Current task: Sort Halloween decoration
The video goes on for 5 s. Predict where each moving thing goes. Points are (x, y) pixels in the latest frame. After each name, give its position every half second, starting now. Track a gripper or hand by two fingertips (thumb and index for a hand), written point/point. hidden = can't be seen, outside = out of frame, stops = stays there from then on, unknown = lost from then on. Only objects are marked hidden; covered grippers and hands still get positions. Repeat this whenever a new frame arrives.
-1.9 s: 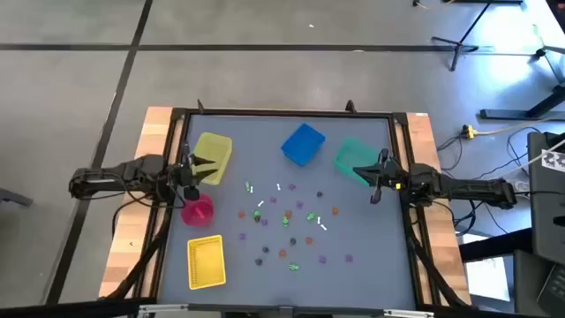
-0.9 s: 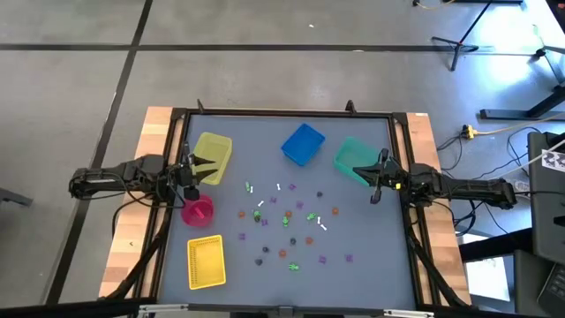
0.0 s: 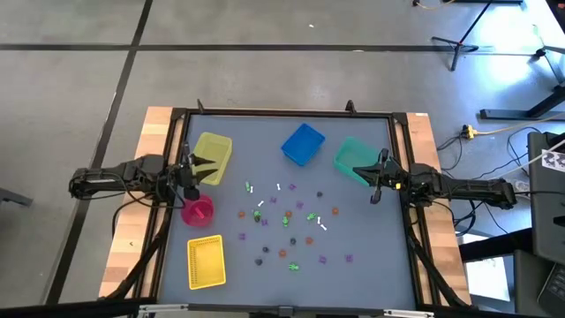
robot's left gripper: (217, 164)/(218, 170) (218, 180)/(217, 187) (218, 178)/(217, 184) stops
robot's right gripper: (353, 169)/(353, 169) (352, 171)/(352, 171) (361, 166)/(361, 160) (349, 180)/(346, 168) (332, 204)/(331, 194) (334, 215)/(334, 205) (335, 216)/(335, 206) (335, 216)/(335, 207) (335, 214)/(335, 209) (336, 207)/(336, 201) (354, 179)/(354, 173)

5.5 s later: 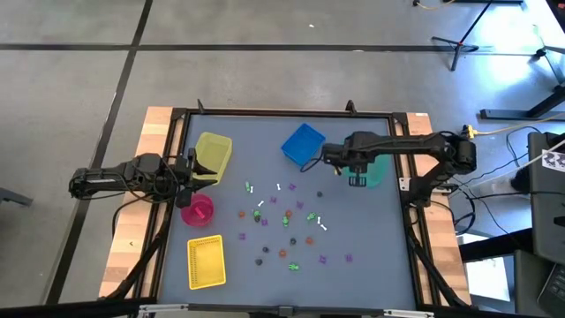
passerby's hand: outside outside outside outside outside outside outside outside (501, 90)/(509, 97) (426, 53)/(433, 60) (376, 17)/(380, 23)
robot's left gripper: (218, 175)/(217, 181) (218, 175)/(217, 181) (219, 169)/(218, 175) (237, 168)/(236, 175) (258, 168)/(258, 175) (258, 172)/(257, 178) (250, 180)/(247, 185) (250, 183)/(246, 188) (249, 185)/(247, 188) (248, 186)/(248, 187) (252, 185)/(252, 186)

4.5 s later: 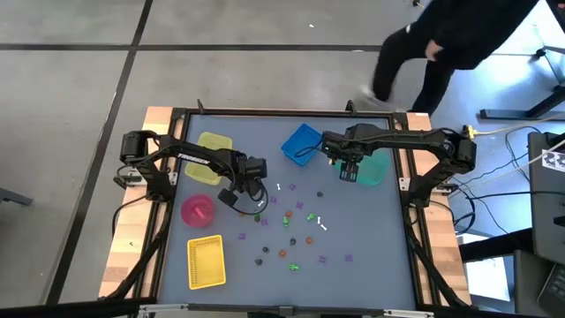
passerby's hand: (426, 53)/(433, 60) (376, 17)/(380, 23) (341, 6)/(343, 11) outside outside (459, 4)/(473, 15) (465, 3)/(481, 14) (465, 2)/(478, 12) (444, 4)/(451, 10) outside outside
robot's left gripper: (248, 186)/(248, 187) (252, 185)/(252, 186) (258, 181)/(257, 182) (232, 165)/(232, 166) (211, 157)/(211, 158) (208, 151)/(210, 157) (208, 147)/(212, 153) (223, 163)/(227, 169) (230, 171)/(234, 177) stops
robot's right gripper: (349, 165)/(352, 153) (349, 165)/(352, 153) (349, 165)/(352, 153) (349, 165)/(352, 153) (349, 167)/(351, 155) (348, 168)/(351, 156) (349, 168)/(352, 156) (333, 182)/(333, 169) (323, 198)/(320, 185) stops

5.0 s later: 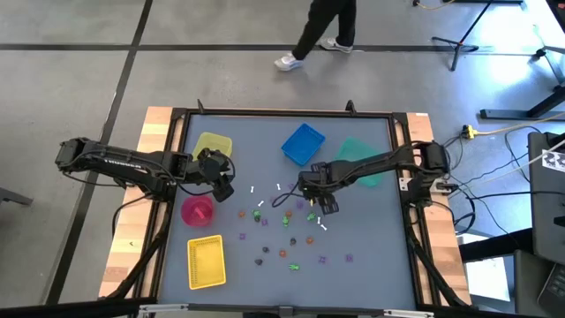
robot's right gripper: (321, 197)/(318, 185) (320, 197)/(318, 189) (319, 195)/(318, 190) (320, 195)/(319, 190) (314, 190)/(313, 185) (318, 193)/(316, 188) (319, 193)/(318, 188) (320, 196)/(318, 191) (322, 196)/(320, 191) (321, 195)/(320, 191) (311, 176)/(310, 172)

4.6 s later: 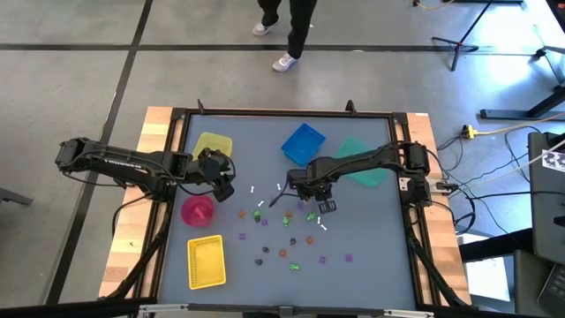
robot's left gripper: (233, 170)/(236, 176) (234, 170)/(237, 176) (236, 169)/(240, 175) (238, 172)/(241, 178) (263, 185)/(263, 195) (264, 203)/(262, 213) (258, 206)/(256, 216) (257, 208)/(255, 217) (257, 210)/(256, 217) (257, 212)/(256, 215) (257, 211)/(257, 213)
robot's right gripper: (321, 194)/(320, 190) (309, 169)/(307, 165) (302, 148)/(301, 144) (301, 152)/(300, 143) (307, 151)/(306, 140) (315, 164)/(314, 152) (328, 176)/(327, 165) (333, 180)/(333, 168) (326, 189)/(325, 177) (321, 196)/(319, 184) (320, 196)/(319, 184)

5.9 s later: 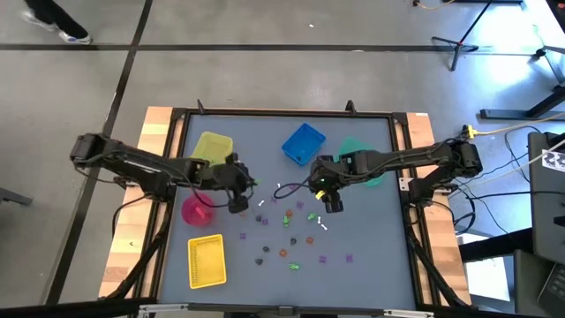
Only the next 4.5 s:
small green toy figure: (257, 182) (240, 173) (222, 164) (212, 160) (214, 161) (215, 163) (215, 163) (215, 163) (215, 163) hidden
robot's left gripper: (256, 181)/(257, 183) (224, 168)/(225, 170) (208, 164)/(210, 166) (207, 160)/(211, 166) (209, 160)/(215, 166) (214, 159)/(220, 166) (215, 159)/(221, 166) (216, 160)/(221, 166) (217, 159)/(223, 165) (243, 163)/(247, 170)
robot's right gripper: (318, 196)/(316, 184) (316, 195)/(314, 183) (316, 195)/(314, 183) (316, 195)/(314, 183) (315, 195)/(313, 183) (304, 194)/(302, 182) (302, 188)/(301, 176) (307, 161)/(307, 149) (311, 156)/(315, 145) (306, 158)/(309, 146)

